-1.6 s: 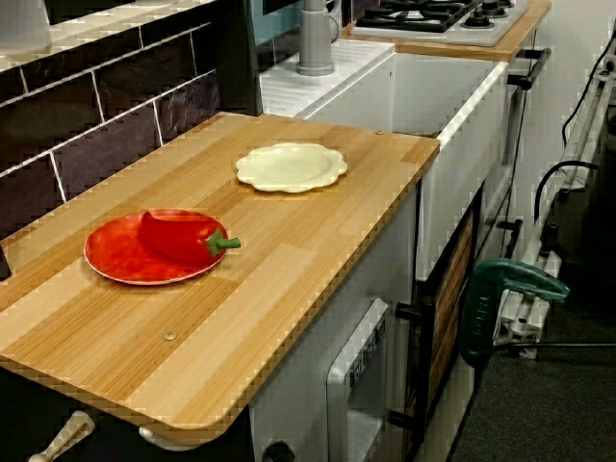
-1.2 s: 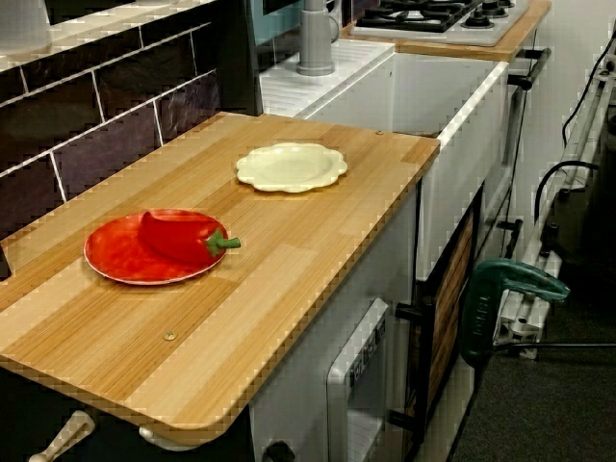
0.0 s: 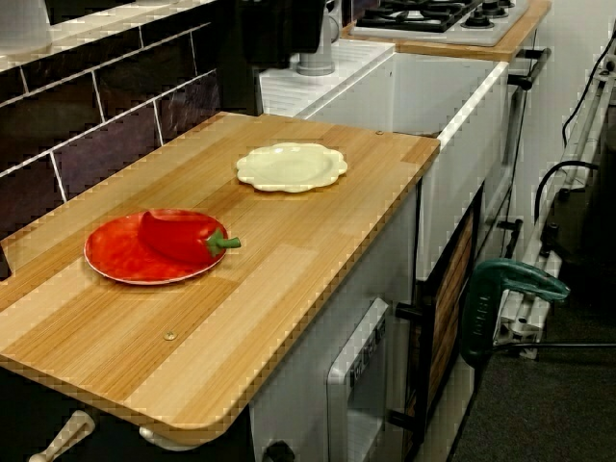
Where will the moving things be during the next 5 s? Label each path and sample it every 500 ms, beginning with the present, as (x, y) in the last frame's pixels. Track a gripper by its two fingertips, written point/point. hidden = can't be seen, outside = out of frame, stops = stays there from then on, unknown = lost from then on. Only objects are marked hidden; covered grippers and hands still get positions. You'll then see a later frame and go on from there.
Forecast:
red chili pepper: (185, 239) (185, 239) (185, 239) (185, 239) (185, 239) (186, 239) (190, 238) (194, 238) (202, 211) (211, 177) (256, 137)
black robot gripper: (268, 67)/(303, 52) (236, 88)/(276, 72) (203, 108)/(249, 91) (185, 140)/(231, 121) (176, 179)/(221, 156) (169, 215)/(214, 189) (173, 241)/(219, 212) (176, 266)/(224, 234) (185, 243)/(229, 213) (194, 208)/(233, 182) (239, 165)/(276, 141)

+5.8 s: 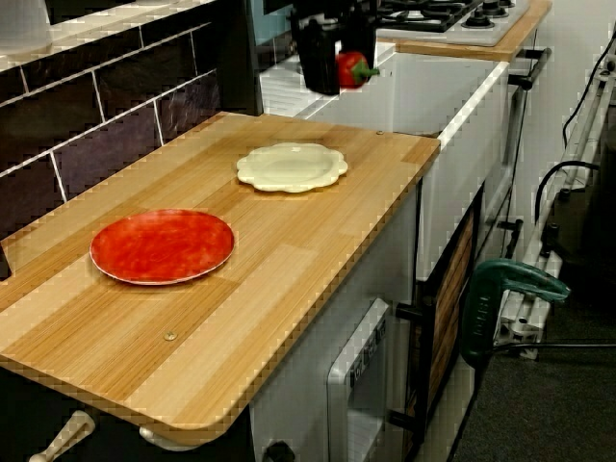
red chili pepper: (344, 69) (330, 88) (316, 107) (309, 125) (307, 142) (305, 159) stops
black robot gripper: (324, 93)/(360, 74) (310, 112)/(345, 92) (296, 130)/(330, 110) (292, 141)/(326, 122) (293, 147)/(330, 130) (294, 153)/(333, 138) (291, 143)/(330, 126) (284, 135)/(323, 114) (270, 150)/(309, 128) (257, 165)/(295, 141) (247, 178)/(286, 153)

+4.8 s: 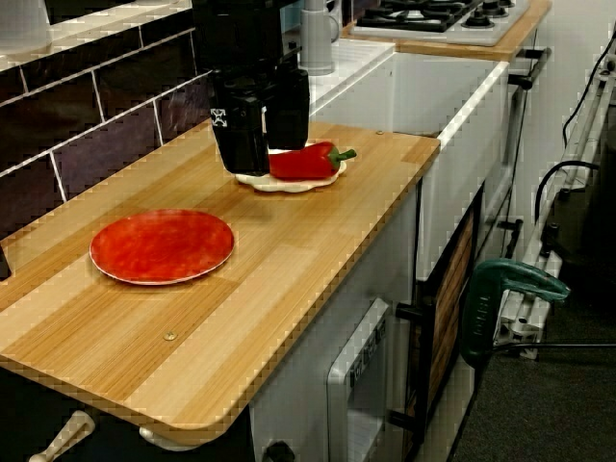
black robot gripper: (248, 174)/(287, 149) (245, 184)/(285, 159) (241, 193)/(283, 170) (242, 196)/(285, 173) (257, 169)/(303, 149) (265, 151)/(312, 133) (273, 144)/(316, 129) (280, 149)/(319, 134) (287, 161)/(322, 145) (293, 172)/(325, 155) (291, 172)/(320, 154)

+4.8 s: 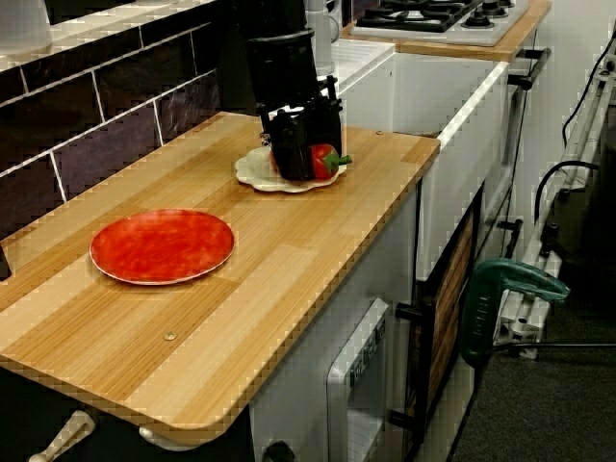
red chili pepper: (308, 161) (290, 140) (273, 119) (248, 136) (219, 178) (191, 220) (174, 245) stops
black robot gripper: (297, 179)/(327, 162) (281, 161)/(310, 143) (265, 143)/(293, 125) (238, 158)/(267, 137) (205, 194)/(235, 170) (171, 230)/(204, 203) (153, 250)/(191, 220) (156, 245)/(208, 216) (160, 232)/(219, 206) (164, 218)/(230, 194) (173, 213)/(236, 188)

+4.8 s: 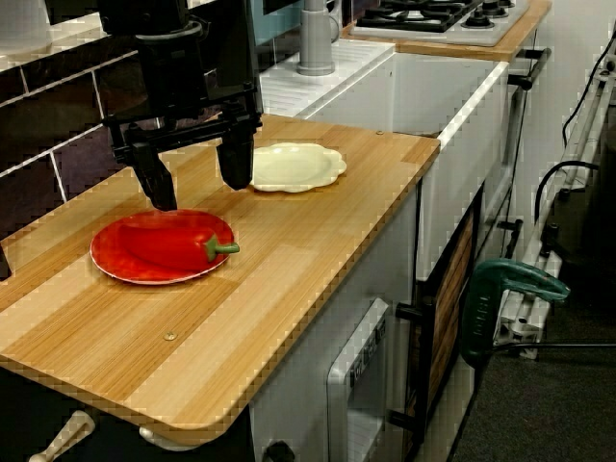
red chili pepper: (175, 245) (175, 245) (175, 245) (175, 245) (176, 246) (177, 246) (188, 224) (214, 167) (241, 110) (268, 109) (295, 107)
black robot gripper: (167, 209)/(237, 188) (183, 220)/(234, 189) (183, 231)/(221, 195) (156, 242)/(195, 208) (149, 254)/(184, 219) (146, 265)/(177, 230) (155, 248)/(184, 214) (182, 188)/(212, 160) (209, 127)/(241, 106) (239, 125)/(269, 105) (269, 123)/(298, 104)

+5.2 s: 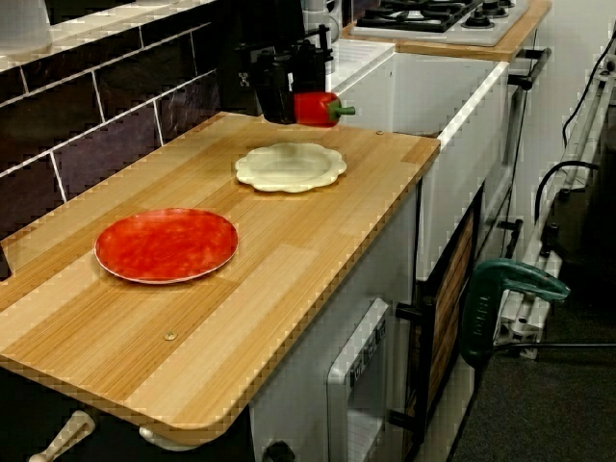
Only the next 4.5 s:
red chili pepper: (306, 107) (306, 122) (306, 138) (306, 154) (306, 157) (306, 157) (308, 155) (306, 146) (300, 133) (295, 123)
black robot gripper: (281, 122)/(310, 104) (281, 129)/(315, 110) (281, 135)/(320, 117) (281, 142)/(324, 123) (280, 150)/(328, 134) (279, 159)/(332, 146) (281, 168)/(334, 158) (279, 165)/(329, 154) (275, 154)/(318, 139) (271, 144)/(310, 127)

